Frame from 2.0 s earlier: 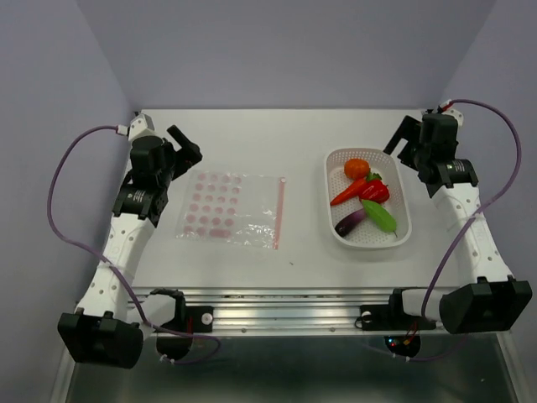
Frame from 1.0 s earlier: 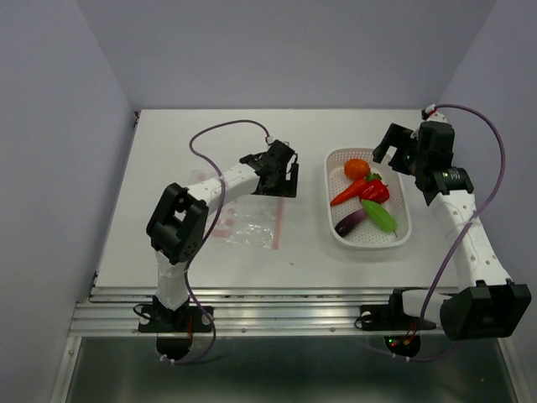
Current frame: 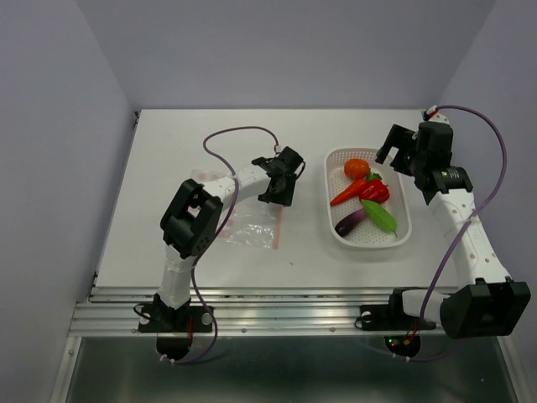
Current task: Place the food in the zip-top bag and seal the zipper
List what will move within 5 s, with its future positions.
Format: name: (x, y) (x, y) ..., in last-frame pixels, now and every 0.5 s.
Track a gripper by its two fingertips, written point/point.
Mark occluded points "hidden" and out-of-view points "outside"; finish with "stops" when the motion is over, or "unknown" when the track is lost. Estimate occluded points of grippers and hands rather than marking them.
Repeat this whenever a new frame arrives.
clear zip-top bag with pink dots: (232, 209) (232, 209) (230, 208) (234, 208) (259, 198) (260, 200) (261, 199) (261, 199) (261, 199) (262, 196) (265, 192)
robot's left gripper: (269, 202)/(285, 205) (270, 205)/(285, 208) (278, 208)/(278, 208) (281, 206)/(281, 206) (289, 185)/(289, 185) (290, 190)/(290, 190) (292, 189)/(292, 189) (292, 190)/(292, 190) (293, 190)/(293, 190) (282, 186)/(282, 186) (258, 176)/(258, 176)
robot's right gripper: (380, 152)/(409, 163) (380, 154)/(409, 165) (380, 155)/(409, 165) (372, 157)/(400, 166) (317, 174)/(340, 174) (296, 179)/(321, 180) (296, 176)/(322, 178) (297, 177)/(323, 179) (296, 179)/(321, 182) (304, 181)/(304, 181) (300, 177)/(300, 177)

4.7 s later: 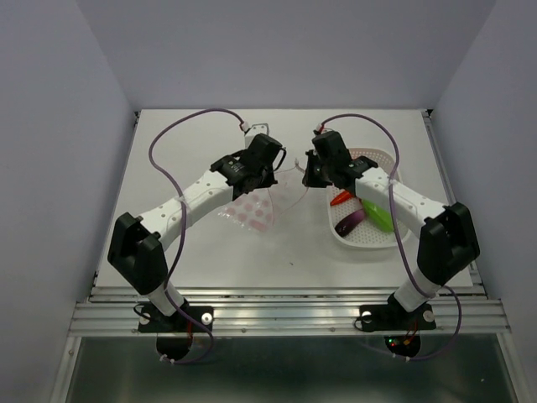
clear zip-top bag with pink dots: (262, 195) (266, 190) (271, 184) (275, 175) (258, 156) (262, 168) (263, 170) (261, 169) stops
robot's left gripper: (266, 178)/(266, 178) (265, 176)/(267, 176) (266, 179)/(282, 179) (261, 171)/(261, 171) (242, 128)/(242, 128) (246, 155)/(246, 155) (256, 154)/(256, 154) (262, 155)/(262, 155) stops
robot's right gripper: (304, 181)/(304, 181) (295, 173)/(295, 173) (290, 172)/(290, 172) (297, 154)/(297, 154) (294, 125)/(294, 125) (296, 148)/(296, 148) (293, 156)/(307, 150) (316, 149)/(343, 143) (357, 203)/(387, 202) (361, 211)/(391, 209) (363, 208)/(389, 208)

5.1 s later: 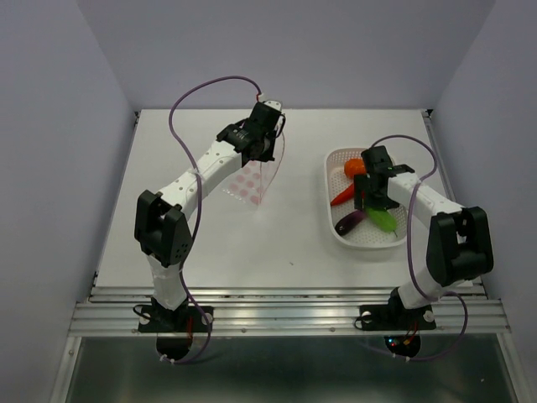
green toy vegetable: (380, 217) (381, 220) (371, 189) (354, 156) (324, 144) (295, 131) (285, 136) (279, 145) (269, 161) (260, 175) (260, 173)
purple toy eggplant: (352, 222) (356, 220) (360, 224) (364, 227) (361, 224) stops
robot's left gripper: (265, 155)/(265, 155) (265, 155)/(265, 155) (265, 155)/(265, 155) (268, 155)/(268, 155) (269, 155)/(269, 155) (267, 155)/(267, 155) (267, 153)/(267, 153) (266, 149)/(266, 149) (265, 145)/(265, 145) stops
robot's right gripper: (364, 208)/(387, 208) (370, 207)/(386, 207) (375, 183)/(391, 184) (349, 140)/(362, 140) (309, 123)/(318, 120) (295, 118)/(303, 116) (287, 122)/(295, 120) (279, 132)/(290, 131) (273, 143)/(284, 142) (270, 133)/(289, 133) (318, 123)/(345, 131)

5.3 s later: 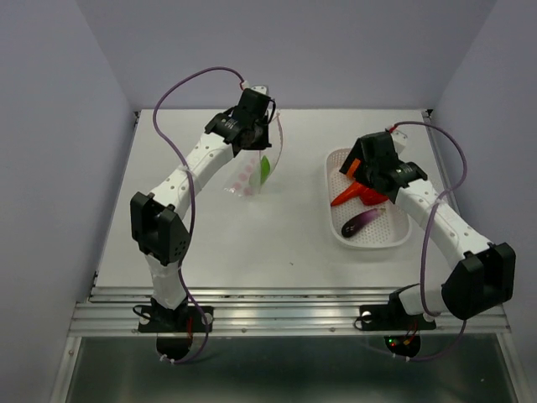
purple toy eggplant: (361, 222) (359, 223) (358, 223) (360, 201) (350, 171) (304, 134) (292, 120) (284, 128) (276, 142) (264, 162) (255, 177)
robot's right gripper: (347, 167)/(373, 181) (355, 210)/(379, 226) (357, 215)/(375, 229) (365, 208)/(375, 217) (343, 163)/(353, 167) (296, 130)/(307, 129) (285, 116)/(295, 115) (278, 120)/(288, 120) (270, 138)/(281, 136) (263, 152)/(280, 149) (260, 147)/(286, 144)

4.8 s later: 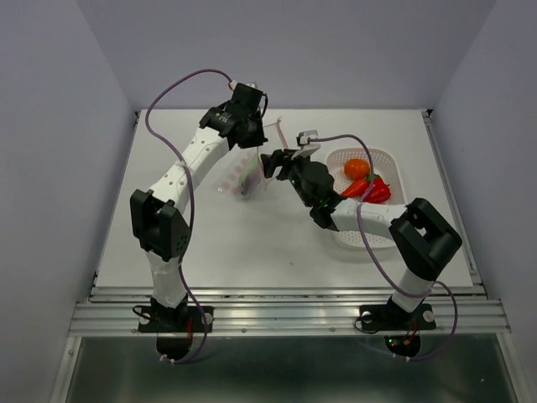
green toy vegetable: (249, 176) (252, 173) (253, 172) (252, 172) (252, 172) (255, 169) (257, 169) (258, 169) (259, 170) stops
purple toy eggplant: (253, 179) (258, 175) (258, 174) (258, 175) (258, 175) (260, 173) (261, 171) (262, 171) (263, 172) (263, 173) (262, 178)
toy carrot with green leaves: (352, 190) (352, 190) (352, 190) (352, 190) (352, 190) (352, 190) (355, 184) (350, 146) (306, 122) (279, 122) (281, 144)
round orange toy fruit: (357, 169) (357, 169) (357, 169) hidden hidden hidden (346, 171) (356, 175) stops
robot's right gripper: (262, 153)/(283, 149) (275, 140)/(303, 141) (338, 155)/(362, 169) (336, 183)/(359, 197) (340, 184)/(360, 199) (341, 186)/(357, 198) (350, 188)/(357, 193) (345, 151)/(354, 154) (284, 123)/(292, 121) (266, 127)/(275, 125) (277, 154)/(286, 152)

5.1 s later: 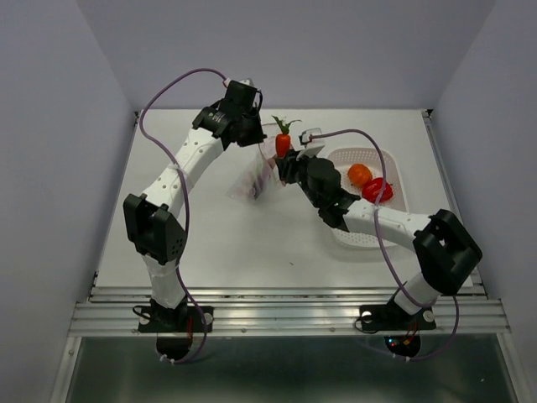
toy carrot with green leaves: (283, 149) (272, 153) (266, 164) (258, 169) (260, 164) stops
round orange toy fruit: (360, 175) (360, 175) (360, 175) (360, 175) hidden (360, 175) (360, 175) (361, 175) (363, 170) (367, 148) (298, 143)
robot's right gripper: (277, 157)/(286, 155) (266, 161)/(275, 159) (265, 169)/(288, 166) (269, 161)/(295, 159) (307, 124)/(338, 127) (344, 162)/(371, 154) (346, 183)/(369, 168) (349, 180)/(370, 166) (355, 174)/(368, 167) (351, 149)/(368, 145) (297, 146)/(307, 138)

